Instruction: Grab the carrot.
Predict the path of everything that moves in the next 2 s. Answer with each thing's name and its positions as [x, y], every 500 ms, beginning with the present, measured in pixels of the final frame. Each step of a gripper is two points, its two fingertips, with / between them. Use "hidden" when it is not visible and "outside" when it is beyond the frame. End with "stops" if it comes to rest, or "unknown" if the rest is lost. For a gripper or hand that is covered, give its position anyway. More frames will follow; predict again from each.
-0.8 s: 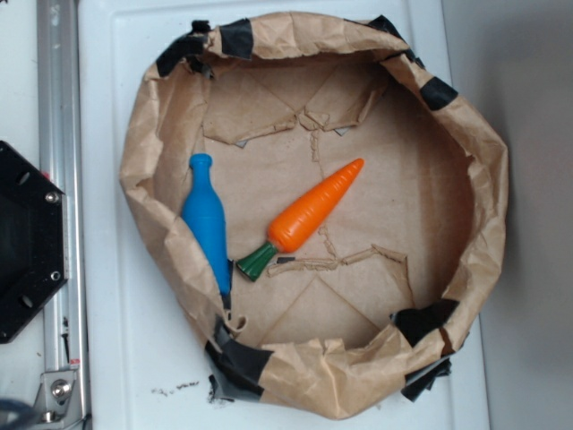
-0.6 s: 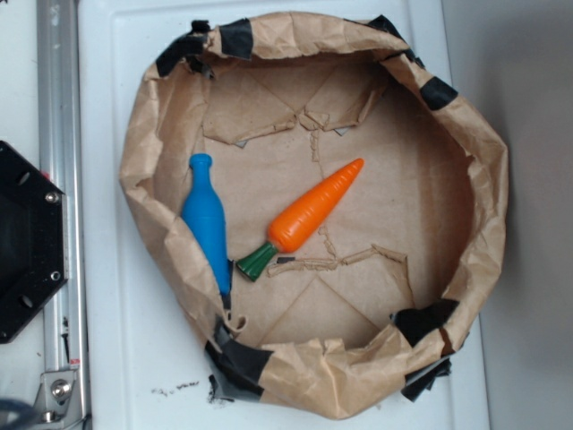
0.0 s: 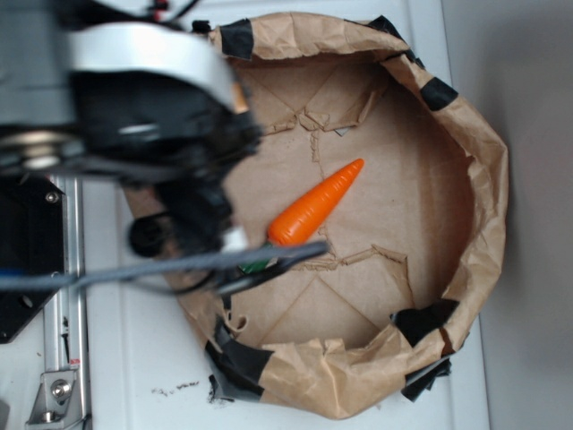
orange toy carrot: [303, 216] [302, 215] [300, 213] [295, 191] [290, 169]
blue plastic bottle: hidden [207, 224] [207, 221] [206, 214] [206, 207]
black robot gripper: [222, 251]/[208, 148] [331, 233]/[307, 166] [319, 233]/[296, 187] [312, 211]/[292, 168] [306, 189]/[288, 149]

